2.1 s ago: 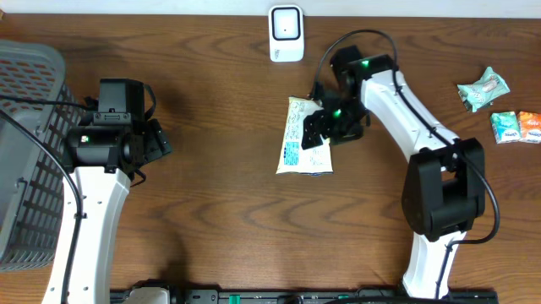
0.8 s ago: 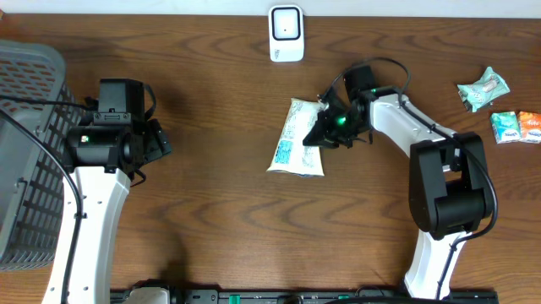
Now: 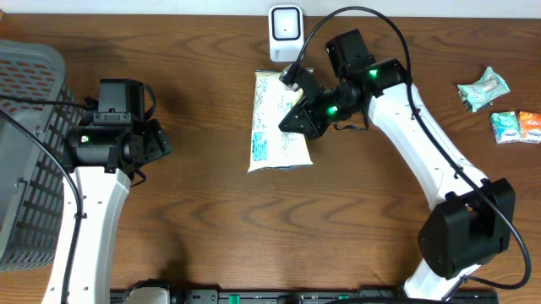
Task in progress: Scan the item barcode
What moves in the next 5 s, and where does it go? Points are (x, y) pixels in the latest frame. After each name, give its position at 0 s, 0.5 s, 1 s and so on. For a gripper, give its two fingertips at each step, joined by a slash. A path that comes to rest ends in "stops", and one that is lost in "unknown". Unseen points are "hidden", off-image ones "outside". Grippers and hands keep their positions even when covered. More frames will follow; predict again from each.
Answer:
yellow and white snack bag: (280, 121) (283, 107) (283, 114) (300, 137) (314, 155) (313, 158) (313, 161) (312, 164) (312, 166) (313, 165) (325, 143)
robot's right gripper: (281, 127)/(281, 127) (287, 113)/(287, 113) (281, 109)/(281, 109) (278, 117)/(278, 117) (307, 108)/(337, 93) (311, 110)/(335, 101) (306, 121)/(326, 115) (323, 164)/(341, 160) (312, 144)/(344, 133) (307, 168)/(325, 157) (311, 157)/(311, 157)

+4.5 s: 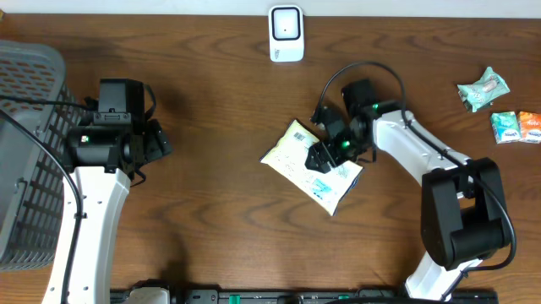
yellow and white snack bag: (312, 166) (325, 144) (335, 129) (331, 142) (304, 154) (304, 154) (304, 154) (302, 132) (299, 89) (302, 35) (309, 40)
robot's right gripper: (307, 167)/(327, 155) (310, 161)/(310, 161) (333, 122)/(333, 122) (332, 140)/(334, 139) (280, 152)/(313, 127) (292, 139)/(328, 126) (297, 160)/(326, 152) (308, 153)/(313, 152) (308, 75)/(308, 75) (306, 16)/(306, 16) (307, 45)/(308, 45)

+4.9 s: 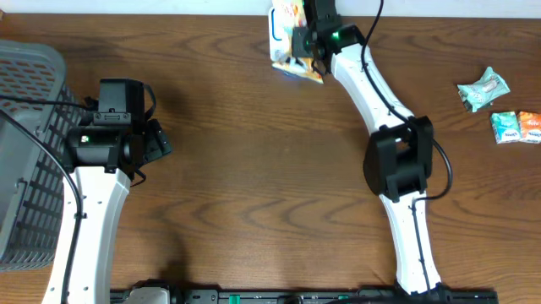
yellow and white snack bag: (297, 39) (358, 43) (420, 46) (452, 73) (484, 100) (503, 116) stops
robot's right gripper: (306, 42)/(306, 42) (309, 43)/(310, 43) (445, 49)/(445, 50) (521, 87)/(536, 98) (496, 89)/(534, 119) (435, 75)/(492, 93) (400, 160)/(455, 164) (375, 170)/(425, 172) (379, 184)/(429, 182) (388, 185)/(437, 180) (396, 185)/(446, 182)

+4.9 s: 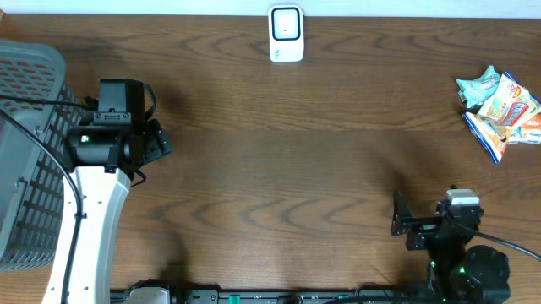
robot's left gripper: (105, 160)/(150, 142) (104, 160)/(150, 142) (104, 160)/(150, 142) (104, 160)/(150, 142) (104, 160)/(150, 142) (104, 160)/(150, 142) (104, 160)/(150, 142) (104, 160)/(150, 142) (104, 160)/(150, 143) (111, 178)/(156, 160) (136, 166)/(179, 159)
robot's right gripper: (397, 190)/(448, 186) (390, 179)/(438, 175) (387, 171)/(433, 168) (386, 172)/(432, 169) (385, 173)/(431, 170) (380, 175)/(426, 168) stops

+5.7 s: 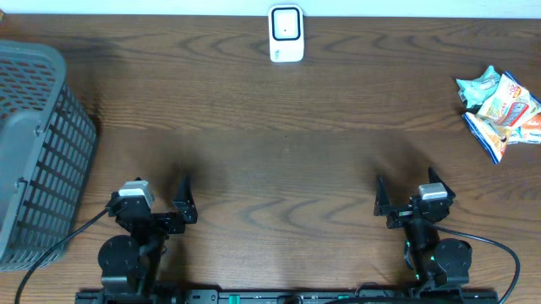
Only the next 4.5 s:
robot's left gripper: (141, 179)/(185, 177) (148, 165)/(194, 171) (146, 168)/(191, 171) (140, 174)/(184, 172) stops

